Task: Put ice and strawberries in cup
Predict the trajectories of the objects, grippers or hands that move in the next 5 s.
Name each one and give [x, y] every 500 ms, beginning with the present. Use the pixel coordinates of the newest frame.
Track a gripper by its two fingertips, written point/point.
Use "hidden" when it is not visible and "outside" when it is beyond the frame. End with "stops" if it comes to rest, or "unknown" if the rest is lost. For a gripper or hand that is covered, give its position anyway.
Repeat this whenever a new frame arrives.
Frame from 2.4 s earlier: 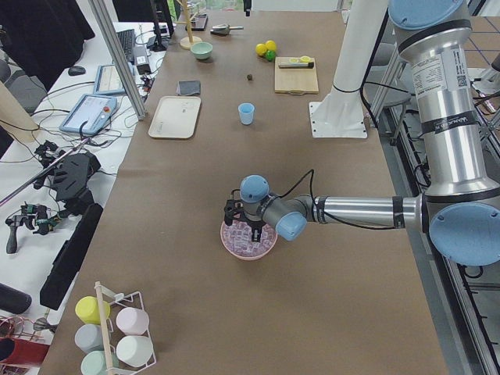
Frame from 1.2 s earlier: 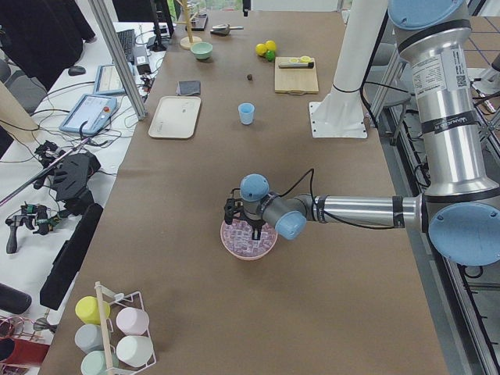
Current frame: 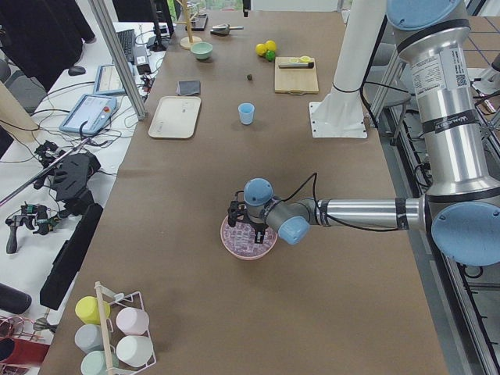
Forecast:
clear ice cube: [259, 243] [248, 236] [238, 230] [228, 223] [227, 180] [226, 137] [229, 116] [235, 112] [241, 108] hidden hidden
robot's left gripper: [260, 241]/[262, 228] [261, 236]/[262, 229] [260, 229]/[260, 222] [234, 219]/[235, 213] [207, 174]/[209, 168] [218, 131]/[220, 126] [235, 111]/[236, 107] [242, 108]/[242, 104] [243, 109]/[245, 98] [227, 119]/[232, 106] [196, 171]/[207, 155]

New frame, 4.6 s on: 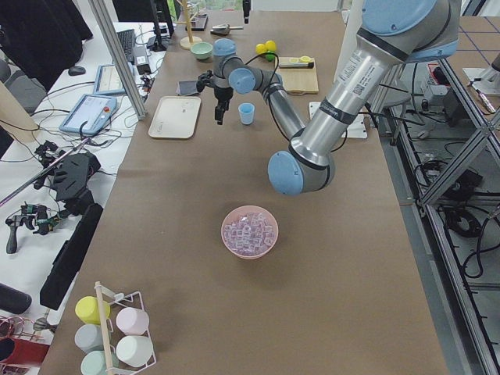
robot's left gripper: [219, 127]/[225, 114] [192, 190]/[203, 172] [213, 270]/[225, 243] [228, 283]/[237, 254] [226, 291]/[235, 261] [238, 296]/[246, 266] [241, 301]/[249, 271] [239, 300]/[247, 270] stops
robot's right gripper: [244, 21]/[243, 16] [238, 17]/[236, 10] [237, 4]/outside outside outside [248, 25]/[246, 19] [251, 54]/[249, 47] [254, 68]/[252, 62] [253, 74]/[250, 68] [250, 76]/[247, 69] [249, 77]/[246, 71]

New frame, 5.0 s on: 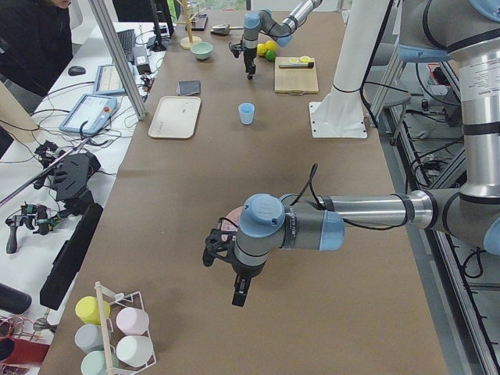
small dark red strawberry: [249, 77] [247, 78] [246, 79] [245, 84] [247, 96] [246, 102] hidden hidden hidden hidden hidden
robot's left gripper: [237, 300]/[244, 269] [237, 299]/[244, 269] [237, 300]/[245, 269] [240, 303]/[246, 272] [240, 305]/[247, 274] [240, 305]/[246, 274] [239, 305]/[246, 273] [234, 304]/[239, 272] [224, 297]/[231, 266] [220, 291]/[228, 261] [218, 288]/[227, 259]
robot's right gripper: [249, 77]/[246, 71] [248, 76]/[246, 73] [245, 76]/[243, 73] [244, 84]/[243, 81] [245, 98]/[245, 94] [244, 102]/[244, 99] [243, 105]/[243, 96] [230, 78]/[231, 69] [228, 27]/[226, 20] [246, 6]/outside outside

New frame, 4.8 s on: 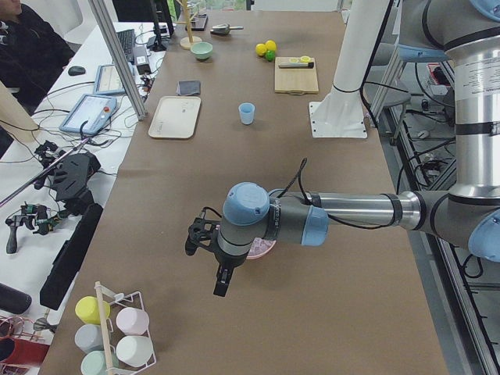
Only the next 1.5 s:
robot's left gripper: [219, 290]/[227, 260] [219, 287]/[227, 258] [220, 283]/[229, 254] [224, 277]/[231, 248]

